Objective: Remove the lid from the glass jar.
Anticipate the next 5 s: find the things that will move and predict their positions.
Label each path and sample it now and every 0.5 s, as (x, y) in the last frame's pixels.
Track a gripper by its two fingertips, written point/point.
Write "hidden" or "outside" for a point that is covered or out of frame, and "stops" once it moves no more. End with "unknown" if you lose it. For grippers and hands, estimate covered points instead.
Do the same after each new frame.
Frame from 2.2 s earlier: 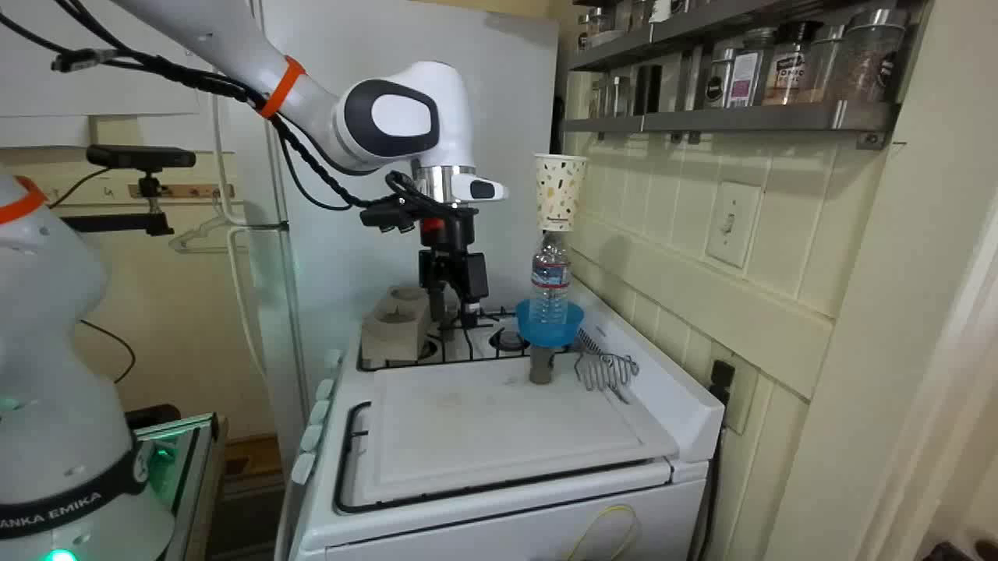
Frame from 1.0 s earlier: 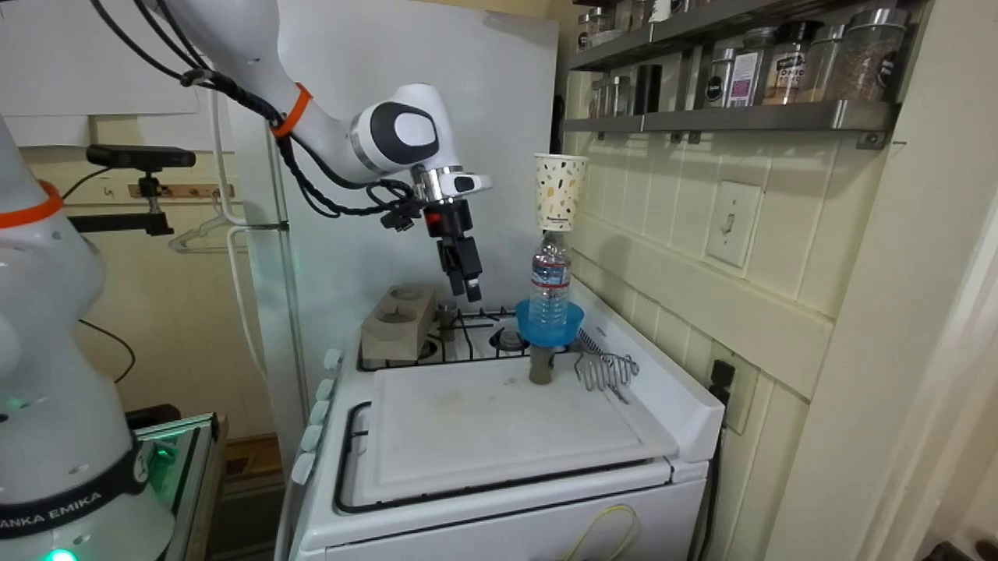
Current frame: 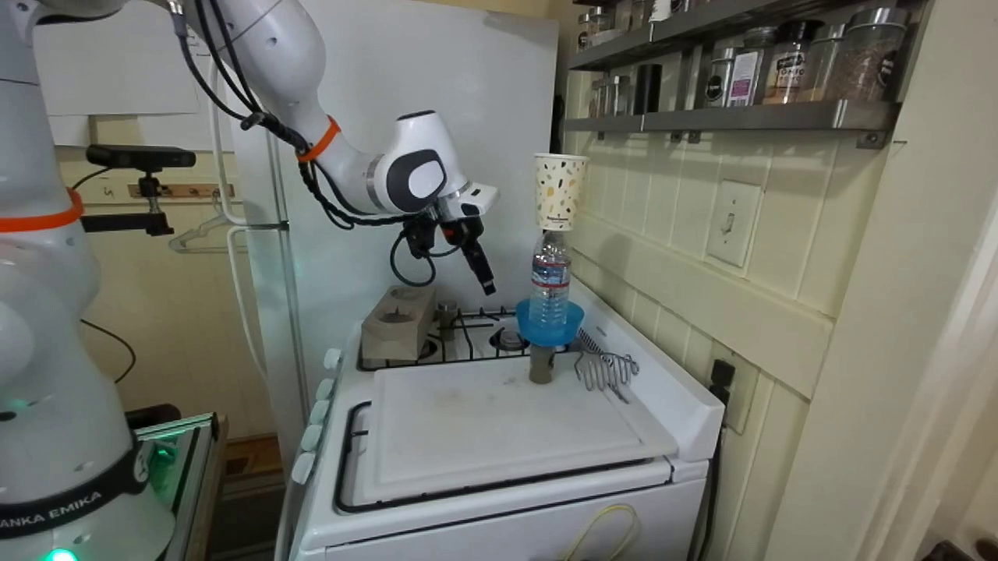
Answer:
metal jar lid: (446, 302) (446, 302) (446, 302) (446, 302) (446, 302) (446, 302) (446, 302) (446, 302) (449, 298) (454, 280) (458, 265)
small glass jar: (446, 323) (446, 323) (446, 323) (446, 323) (446, 323) (446, 323) (446, 323) (446, 322) (449, 315) (453, 298) (450, 307)
gripper: (491, 292)/(480, 274) (463, 290)/(456, 265) (466, 304)/(463, 279) (467, 307)/(464, 281) (464, 309)/(461, 284) (462, 315)/(458, 290) (454, 319)/(450, 294) (454, 320)/(451, 301) (454, 312)/(452, 299) (462, 293)/(459, 280) (466, 275)/(463, 263)

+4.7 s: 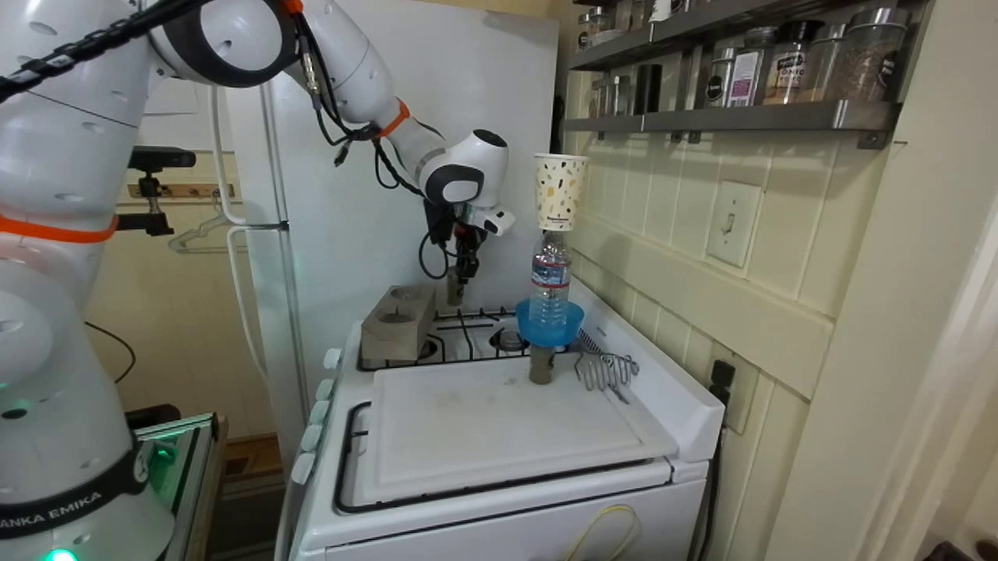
metal jar lid: (457, 271) (458, 261) (452, 266) (448, 273) (442, 279) (424, 280) (406, 270) (395, 268) (366, 275) (348, 279) (347, 282)
small glass jar: (455, 290) (447, 320) (455, 332) stops
gripper: (464, 284)/(460, 271) (467, 273)/(464, 260) (461, 279)/(458, 267) (458, 283)/(456, 271) (451, 293)/(449, 281) (428, 299)/(425, 286) (415, 278)/(405, 263) (419, 273)/(408, 258) (379, 289)/(367, 276) (356, 291)/(345, 280) (361, 293)/(349, 282)

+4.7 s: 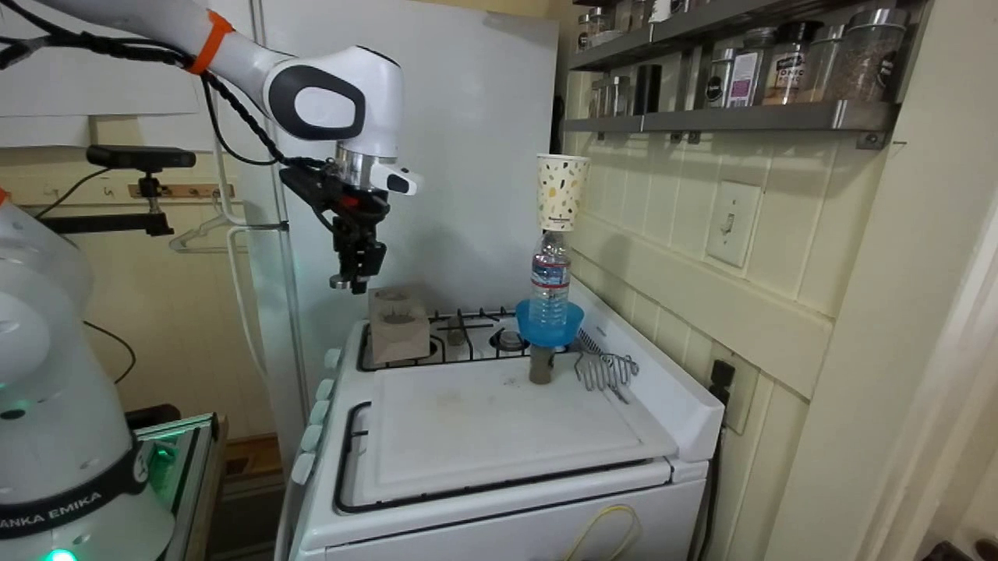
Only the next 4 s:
metal jar lid: (342, 280) (352, 284) (363, 287) (379, 316) (395, 345) (409, 373) (416, 391) (421, 396) (423, 396)
gripper: (359, 294)/(348, 282) (360, 294)/(349, 282) (379, 299)/(373, 288) (402, 324)/(402, 312) (417, 347)/(418, 332) (422, 388)/(423, 371) (431, 404)/(430, 387) (434, 409)/(433, 383) (438, 394)/(435, 362)

